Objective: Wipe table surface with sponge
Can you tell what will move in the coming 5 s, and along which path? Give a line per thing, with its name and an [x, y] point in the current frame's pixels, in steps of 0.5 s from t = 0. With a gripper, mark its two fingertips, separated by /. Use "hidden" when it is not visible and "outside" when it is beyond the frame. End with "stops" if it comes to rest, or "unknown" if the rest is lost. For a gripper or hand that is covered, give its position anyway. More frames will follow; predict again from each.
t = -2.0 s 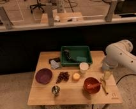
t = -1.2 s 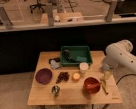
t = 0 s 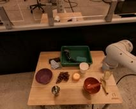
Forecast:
robot's right gripper: [107, 78]/[103, 63] [107, 78]/[103, 63] [99, 70]/[94, 56] [92, 58]/[86, 45] [92, 58]/[86, 45] [92, 58]/[86, 45] [90, 58]/[83, 47] [91, 57]/[84, 47] [89, 57]/[84, 47] [88, 60]/[82, 50] [87, 62]/[81, 52]

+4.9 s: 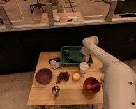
green sponge: [82, 59] [82, 59] [81, 58] [80, 58] [80, 56] [81, 56] [81, 62] [82, 67] [80, 73] [77, 87] [74, 94]
robot's right gripper: [87, 61]/[81, 51] [87, 62]/[81, 53] [86, 62]/[82, 56] [85, 59]/[84, 58] [85, 55]/[84, 54] [87, 57]/[86, 56] [88, 66]/[87, 65] [87, 66]/[86, 65] [86, 71]/[85, 69] [83, 86]/[82, 84] [79, 92]/[78, 90]

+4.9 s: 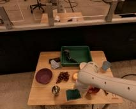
green sponge: [74, 95] [74, 94] [74, 93] [75, 93] [76, 93] [76, 89] [71, 89] [71, 94] [74, 97] [76, 93] [74, 89]
robot's right gripper: [79, 92]/[78, 90] [79, 91]/[77, 90] [79, 90]/[77, 88] [79, 91]/[78, 89] [81, 91]/[80, 89] [81, 87]/[80, 85] [75, 86]/[74, 85] [75, 91]/[73, 90] [78, 95]/[77, 93] [82, 92]/[81, 91] [79, 87]/[78, 85]

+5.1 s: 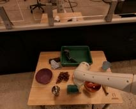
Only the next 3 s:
green sponge: [73, 89] [69, 94] [72, 92] [75, 90] [75, 89] [70, 93] [68, 95]
robot's right gripper: [78, 87]/[76, 85] [74, 91]/[73, 90] [78, 97]/[77, 96] [82, 91]/[81, 90] [79, 85]/[78, 84] [73, 87]/[71, 86] [73, 95]/[72, 93]

